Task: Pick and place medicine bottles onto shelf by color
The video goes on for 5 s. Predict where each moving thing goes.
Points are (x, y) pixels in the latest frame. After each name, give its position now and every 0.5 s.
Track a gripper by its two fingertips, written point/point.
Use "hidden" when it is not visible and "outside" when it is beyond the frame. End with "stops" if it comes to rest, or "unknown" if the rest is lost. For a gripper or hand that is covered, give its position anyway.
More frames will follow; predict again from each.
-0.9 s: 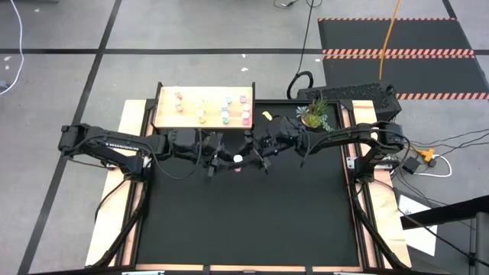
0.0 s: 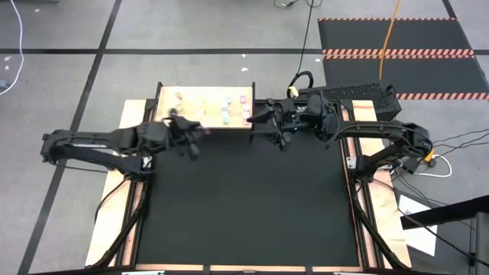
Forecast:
pink bottle with white cap: (205, 131) (190, 126) (176, 121) (173, 119) stops
left gripper: (209, 134)/(202, 123) (195, 126)/(187, 119) (181, 118)/(173, 115) (180, 116)/(170, 113) (183, 117)/(171, 109) (185, 122)/(172, 106) (181, 126)/(172, 109) (179, 129)/(175, 125) (172, 134)/(170, 133) (174, 139)/(173, 138) (186, 147)/(184, 146)
right gripper: (249, 133)/(246, 120) (249, 131)/(246, 119) (249, 129)/(246, 117) (249, 130)/(246, 117) (248, 130)/(246, 119) (250, 135)/(247, 124) (260, 148)/(259, 140) (290, 141)/(291, 137) (306, 152)/(307, 151) (305, 158)/(306, 157) (305, 157)/(306, 156)

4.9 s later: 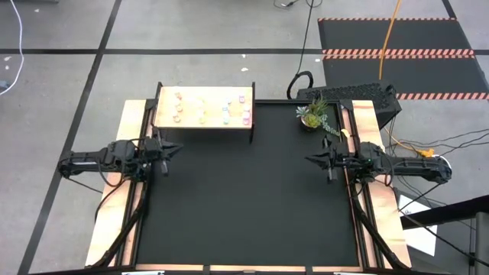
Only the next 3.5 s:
left gripper: (184, 146)/(183, 144) (191, 153)/(189, 151) stops

